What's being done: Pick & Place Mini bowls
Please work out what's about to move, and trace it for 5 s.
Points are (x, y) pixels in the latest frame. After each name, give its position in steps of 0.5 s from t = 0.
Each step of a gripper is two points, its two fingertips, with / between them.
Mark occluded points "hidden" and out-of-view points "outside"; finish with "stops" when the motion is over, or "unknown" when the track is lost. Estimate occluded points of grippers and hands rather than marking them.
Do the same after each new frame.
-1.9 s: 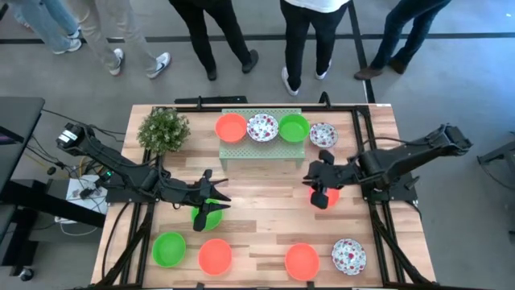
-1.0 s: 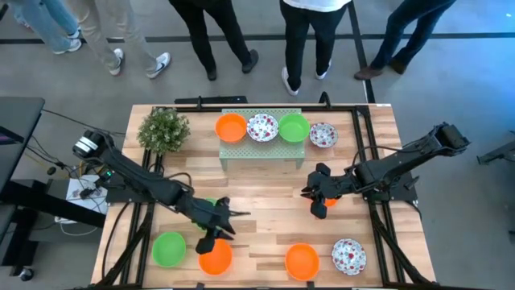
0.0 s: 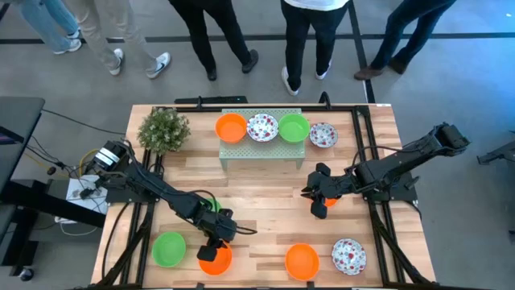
orange bowl: (215, 257) (220, 257) (237, 189) (233, 143) (232, 122) (229, 122) (230, 126) (231, 129) stops
robot's left gripper: (228, 244)/(226, 248) (227, 241)/(227, 242) (231, 171)/(231, 171) (222, 119)/(223, 119) (222, 111)/(222, 111) (217, 112)/(217, 112) (221, 118)/(221, 118) (221, 119)/(223, 120) (220, 115)/(223, 118) (227, 144)/(229, 149) (224, 177)/(224, 183)

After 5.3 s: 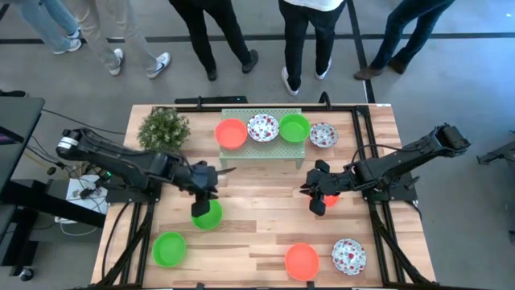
green bowl: (207, 214) (207, 214) (207, 213) (217, 209) (224, 206) (227, 207) (226, 207) (227, 206) (235, 208) (256, 196) (283, 156)
robot's left gripper: (217, 193)/(217, 197) (206, 198)/(207, 202) (206, 197)/(207, 201) (215, 195)/(215, 195) (222, 191)/(222, 191) (223, 194)/(223, 195) (223, 193)/(224, 193) (225, 192)/(225, 193) (226, 191)/(227, 194) (227, 190)/(229, 194) (230, 190)/(232, 194)
robot's right gripper: (300, 192)/(300, 188) (298, 192)/(298, 188) (297, 192)/(298, 188) (286, 185)/(286, 181) (272, 194)/(271, 185) (246, 215)/(242, 205) (241, 222)/(235, 215) (238, 216)/(236, 213) (242, 222)/(242, 222) (260, 217)/(260, 217) (283, 173)/(283, 173)

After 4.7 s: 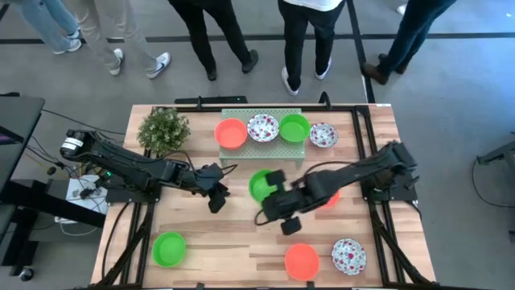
green bowl: (266, 186) (294, 135) (295, 121) (294, 123) (294, 125) (295, 128) stops
robot's right gripper: (270, 203)/(270, 203) (290, 153)/(290, 153) (291, 135)/(291, 135) (291, 138)/(291, 138) (290, 140)/(290, 139) (293, 144)/(293, 143) (291, 144)/(291, 142) (289, 141)/(289, 137) (285, 152)/(285, 147) (293, 177)/(293, 172) (304, 197)/(304, 193)

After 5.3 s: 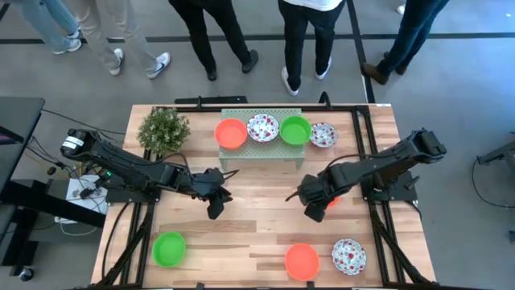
orange bowl: (323, 193) (323, 193) (322, 194) (321, 195) (321, 195) (319, 195) (318, 194) (318, 193) (318, 193) (319, 193) (309, 194)
robot's right gripper: (317, 202)/(318, 199) (314, 202)/(315, 199) (312, 203)/(314, 199) (311, 203)/(313, 200) (309, 205)/(310, 202) stops

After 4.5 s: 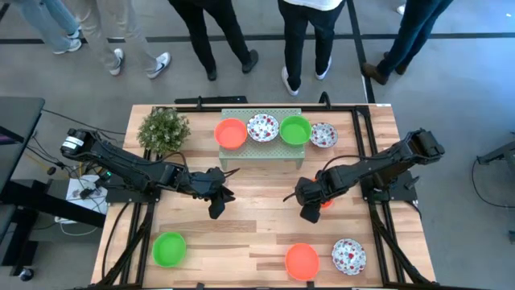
orange bowl: (319, 193) (309, 194) (291, 198) (271, 204) (255, 204) (245, 205) (243, 207) (241, 209) (238, 209) (231, 186) (228, 146)
robot's left gripper: (233, 195)/(234, 199) (233, 195)/(234, 199) (238, 199)/(237, 205) (242, 201)/(241, 207) (242, 207)/(239, 216) (242, 209)/(239, 217) (241, 213)/(241, 213) (237, 222)/(237, 223) (234, 225)/(234, 225) (230, 203)/(230, 203) (228, 164)/(228, 164)
robot's right gripper: (307, 205)/(310, 198) (307, 206)/(308, 202) (290, 214)/(290, 214) (277, 220)/(277, 220) (258, 221)/(258, 221) (253, 217)/(253, 217) (252, 217)/(250, 213) (261, 212)/(259, 206) (283, 205)/(281, 199) (294, 208)/(293, 202) (293, 198)/(292, 192)

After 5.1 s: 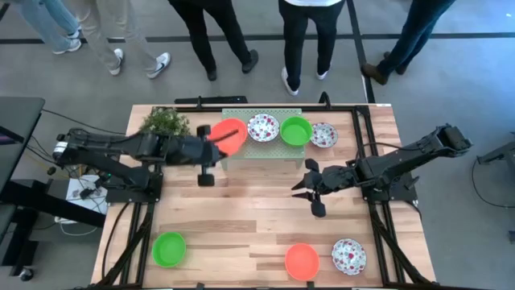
robot's left gripper: (228, 155)/(228, 155) (227, 140)/(227, 140) (234, 143)/(234, 143) (234, 143)/(234, 144) (235, 144)/(235, 149) (238, 168)/(237, 174) (223, 196)/(222, 201) (226, 201)/(225, 207) stops
robot's right gripper: (292, 196)/(292, 191) (290, 189)/(290, 184) (290, 186)/(290, 180) (290, 186)/(290, 180) (290, 186)/(290, 180) (283, 188)/(283, 183) (278, 205)/(277, 199) (289, 225)/(288, 218) (296, 242)/(295, 231) (301, 250)/(302, 240) (297, 242)/(297, 241)

